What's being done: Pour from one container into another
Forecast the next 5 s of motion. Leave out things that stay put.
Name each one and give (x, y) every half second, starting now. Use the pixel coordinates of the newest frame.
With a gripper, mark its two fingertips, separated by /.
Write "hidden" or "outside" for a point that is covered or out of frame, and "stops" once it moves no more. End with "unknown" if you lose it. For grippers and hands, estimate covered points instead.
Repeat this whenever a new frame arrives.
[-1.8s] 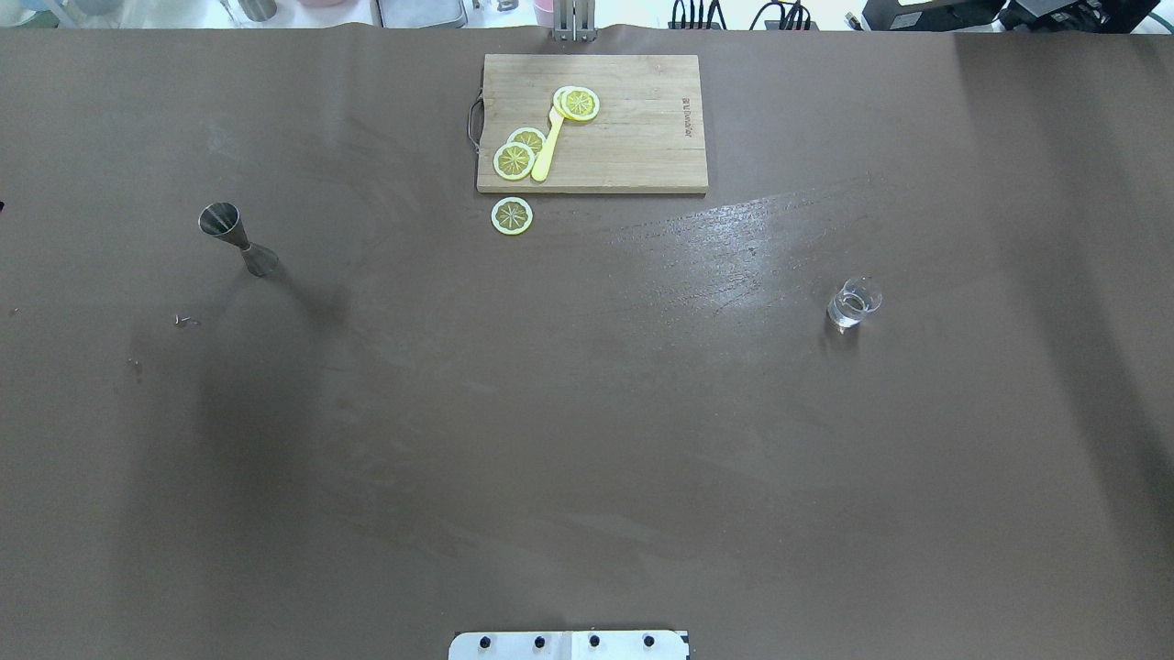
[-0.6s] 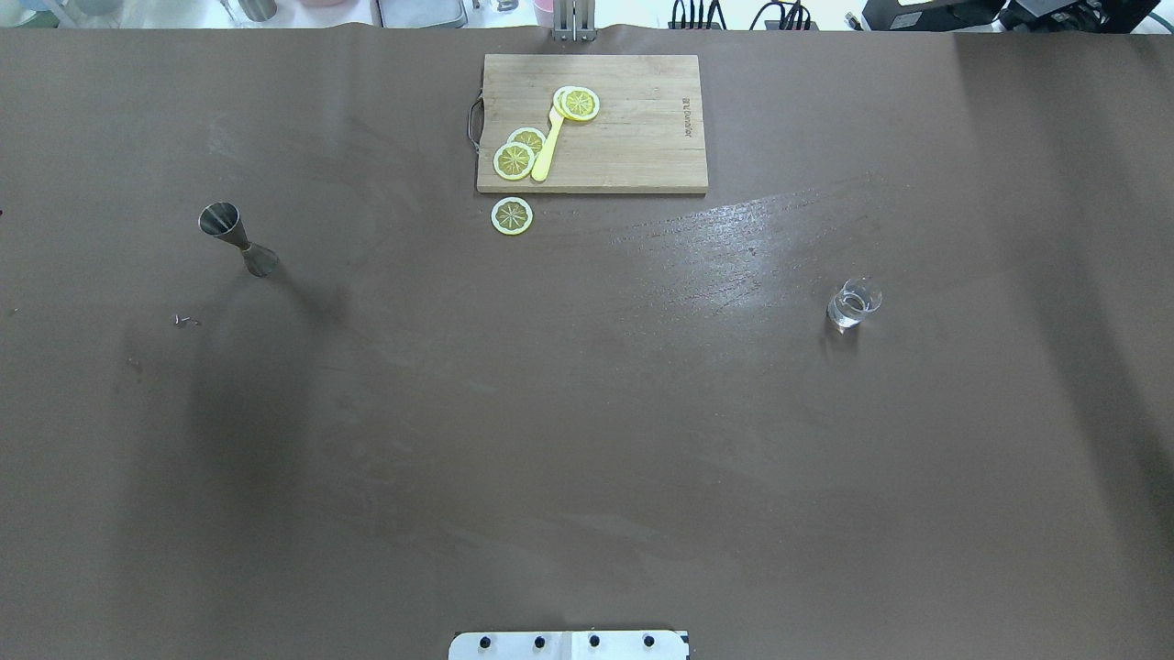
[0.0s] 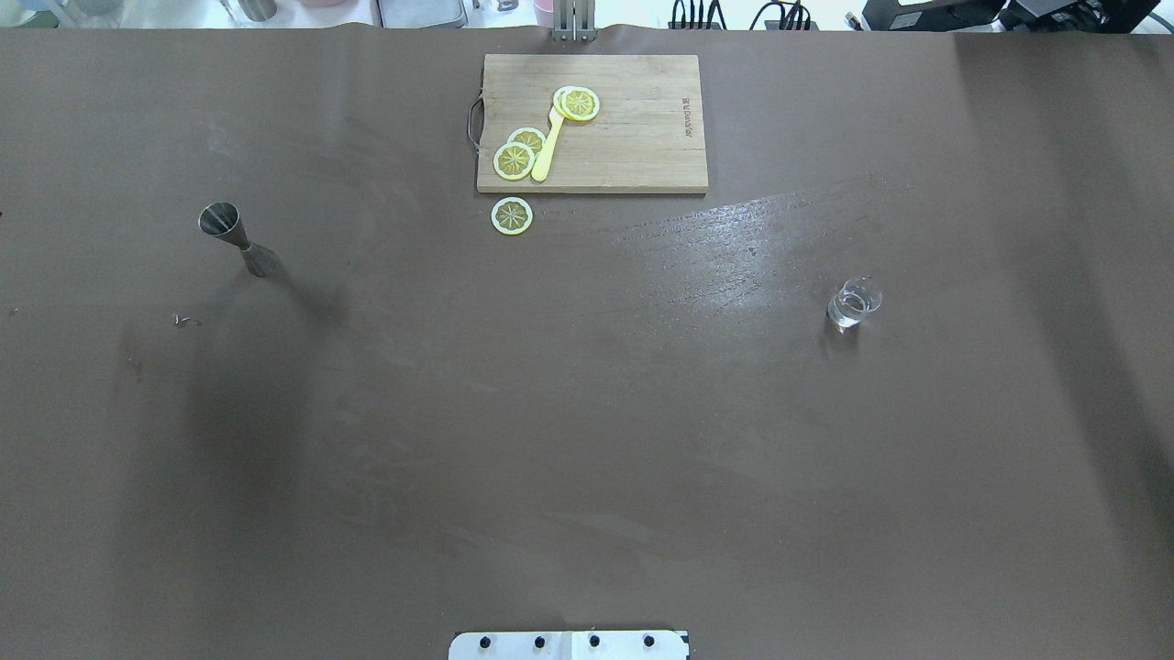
robot's left gripper: outside outside outside/(7, 223) outside/(13, 224) outside/(42, 228) outside/(55, 230) outside/(57, 217) outside/(44, 210) outside/(26, 186) outside/(36, 200) outside/(74, 237)
robot's right gripper: outside outside outside outside outside outside (1172, 208)/outside (1063, 239)/(1103, 205) (1021, 251)/(1049, 208) (998, 283)/(1011, 232) (990, 299)/(995, 238)

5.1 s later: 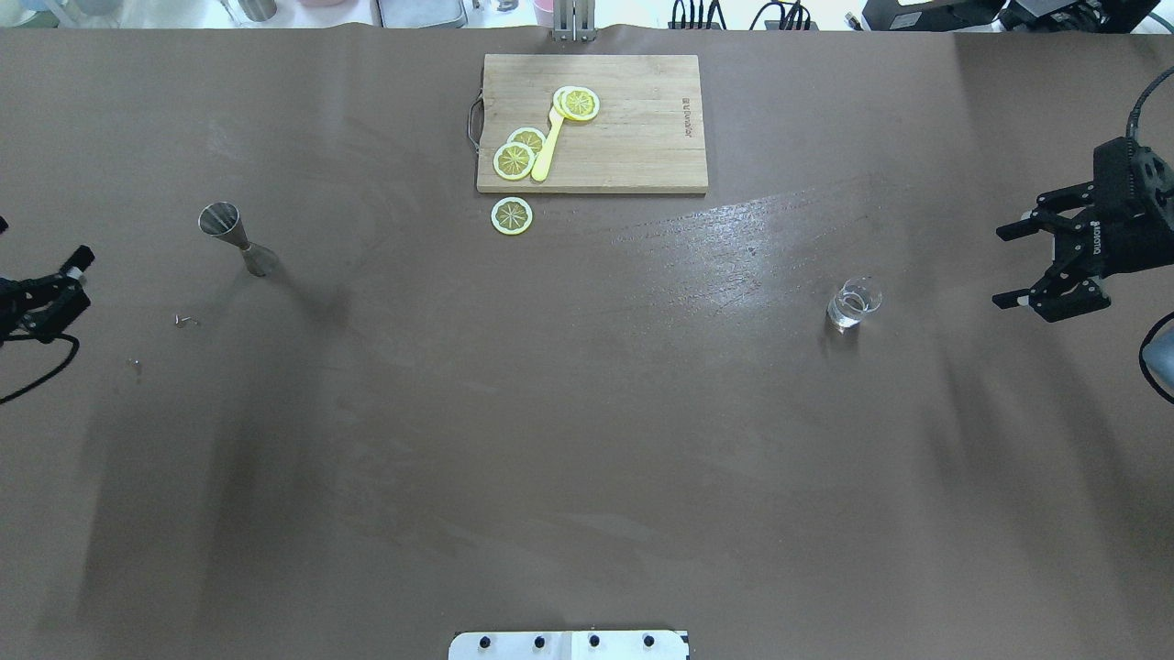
steel jigger: (238, 240) (238, 240) (238, 240) (238, 240) (238, 240) (238, 240) (238, 240) (238, 240) (238, 240) (262, 220) (287, 200)
robot's left gripper: (18, 232)/(97, 260) (73, 313)/(145, 325) (81, 314)/(158, 319) (110, 304)/(187, 305) (140, 293)/(216, 286) (171, 268)/(244, 257) (192, 243)/(262, 230) (204, 238)/(266, 226) (216, 239)/(266, 229) (240, 227)/(256, 224) (270, 206)/(287, 204)
robot's right gripper: (991, 300)/(995, 237) (961, 318)/(958, 252) (916, 313)/(911, 250) (893, 330)/(884, 268) (880, 338)/(870, 277) (861, 318)/(853, 258) (852, 317)/(845, 260) (851, 319)/(844, 267) (849, 327)/(841, 276) (848, 329)/(841, 286) (843, 324)/(838, 291)

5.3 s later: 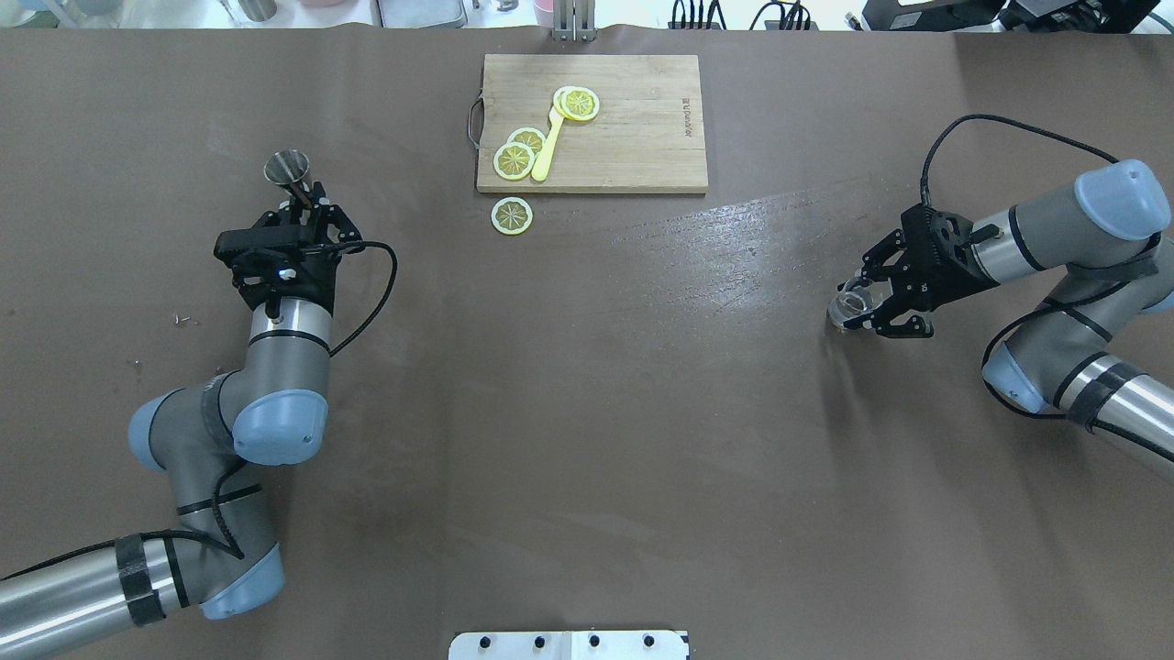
steel jigger: (301, 189) (370, 175) (434, 169) (472, 180) (496, 189) (543, 255) (589, 260) (634, 265) (645, 267) stops
small clear glass cup: (853, 304) (865, 266) (878, 222) (863, 207) (854, 215) (862, 220) (839, 238) (816, 257) (810, 247) (810, 231) (808, 215)
robot's left gripper: (304, 186)/(321, 184) (385, 170)/(402, 171) (433, 166)/(450, 168) (479, 185)/(497, 187) (500, 186)/(518, 188) (545, 257)/(563, 263) (592, 267)/(609, 275) (637, 261)/(654, 270) stops
robot's right gripper: (844, 320)/(840, 289) (857, 290)/(854, 258) (860, 249)/(857, 215) (839, 230)/(840, 193) (834, 242)/(835, 205) (841, 250)/(842, 212) (821, 254)/(824, 216) (791, 280)/(794, 240) (798, 288)/(799, 246) (807, 267)/(810, 225) (790, 251)/(791, 208)

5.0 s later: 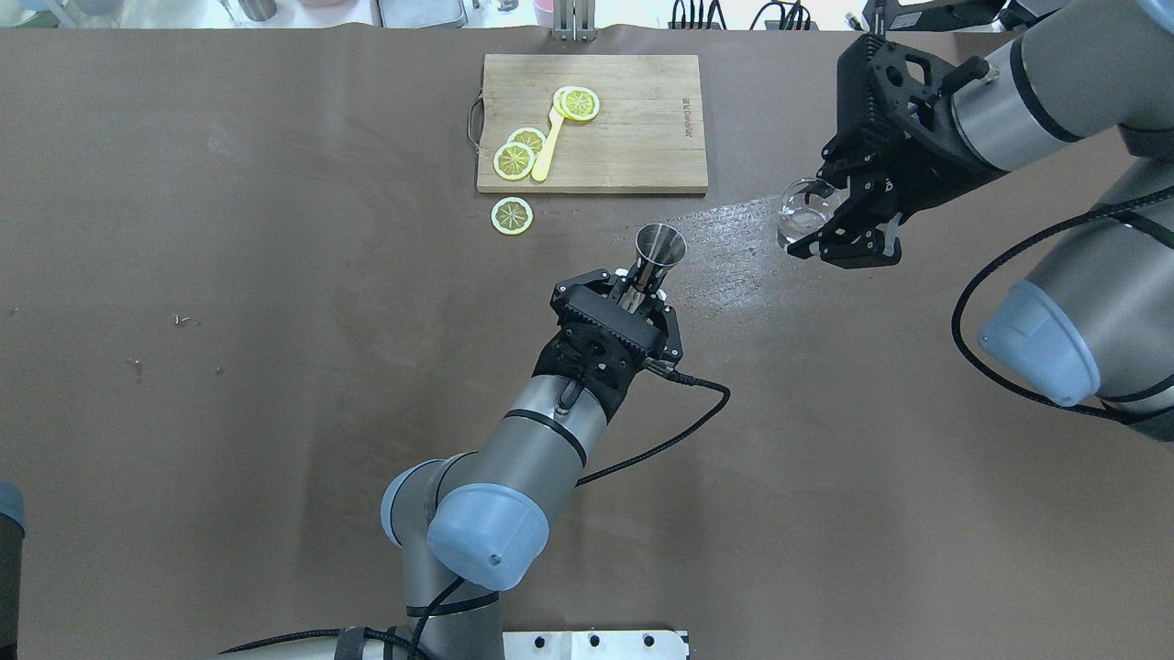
small clear glass cup: (809, 214) (788, 222) (772, 228) (750, 227) (728, 222) (711, 217) (708, 211) (707, 206) (710, 202) (708, 207) (706, 212)
robot's right gripper: (790, 251)/(791, 208) (774, 261)/(772, 217) (764, 266)/(759, 221) (735, 274)/(730, 229) (718, 272)/(713, 227) (709, 261)/(705, 217) (711, 256)/(708, 212) (705, 248)/(704, 205) (712, 246)/(711, 203) (715, 250)/(713, 207) (715, 258)/(712, 214)

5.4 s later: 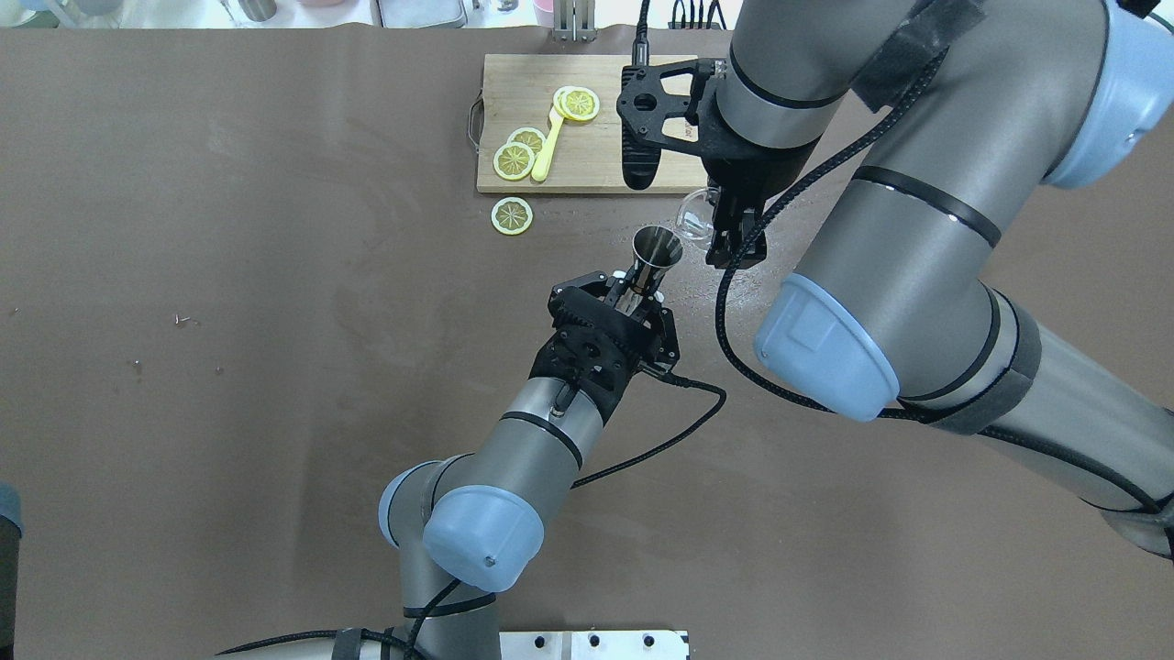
robot's right gripper: (714, 260)/(711, 216) (708, 252)/(704, 209) (705, 256)/(700, 213) (712, 259)/(704, 217) (700, 251)/(691, 209) (695, 249)/(685, 209) (705, 251)/(692, 210) (711, 260)/(696, 219) (708, 277)/(692, 236) (709, 282)/(692, 242) (727, 276)/(709, 235)

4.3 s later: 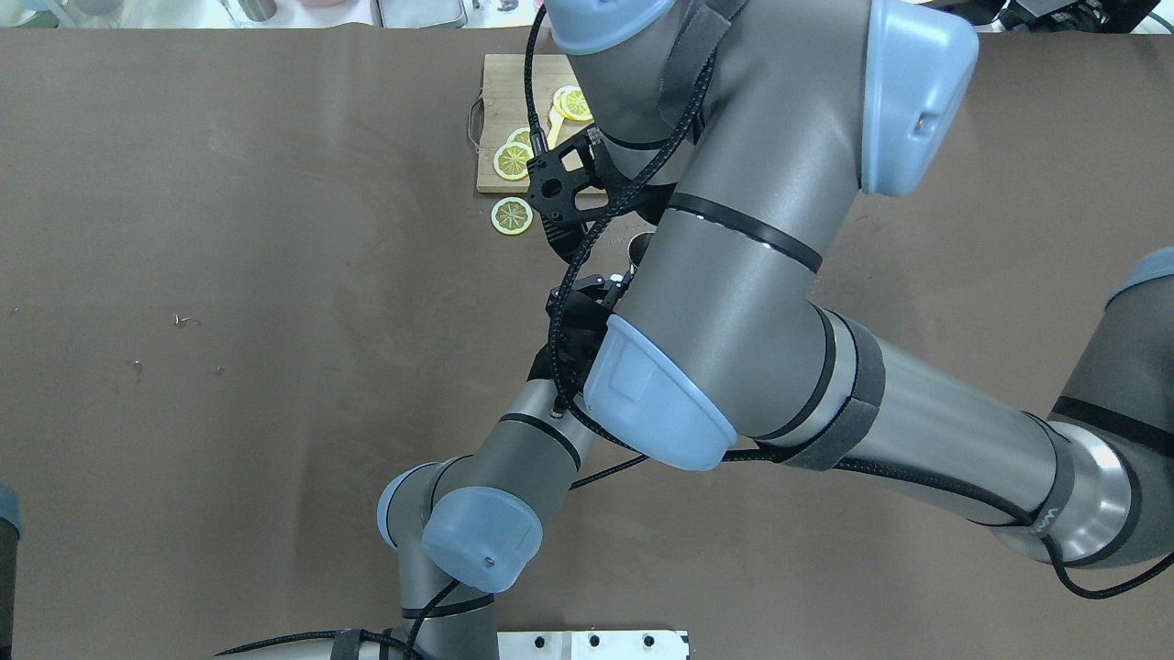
steel jigger: (644, 273) (644, 274) (644, 275) (646, 273) (649, 265) (627, 228) (566, 209) (498, 210) (430, 212) (359, 219) (271, 260)
small clear glass cup: hidden hidden (756, 236) (780, 224) (828, 203) (865, 209) (898, 237) (916, 247) (933, 258) (950, 270) (955, 280)
robot's left gripper: (641, 266)/(658, 276) (643, 266)/(660, 275) (642, 267)/(659, 276) (643, 266)/(660, 276) (646, 257)/(663, 267) (624, 217)/(641, 228) (565, 202)/(581, 214) (503, 197)/(518, 209) (419, 200)/(434, 211) (368, 214)/(382, 225) (285, 259)/(298, 270)
robot's right gripper: (708, 282)/(691, 241) (716, 279)/(699, 239) (751, 277)/(733, 235) (793, 264)/(776, 220) (832, 244)/(816, 198) (862, 244)/(846, 199) (896, 273)/(880, 230) (921, 280)/(905, 240) (931, 282)/(916, 247) (941, 294)/(925, 261) (949, 307)/(932, 276)

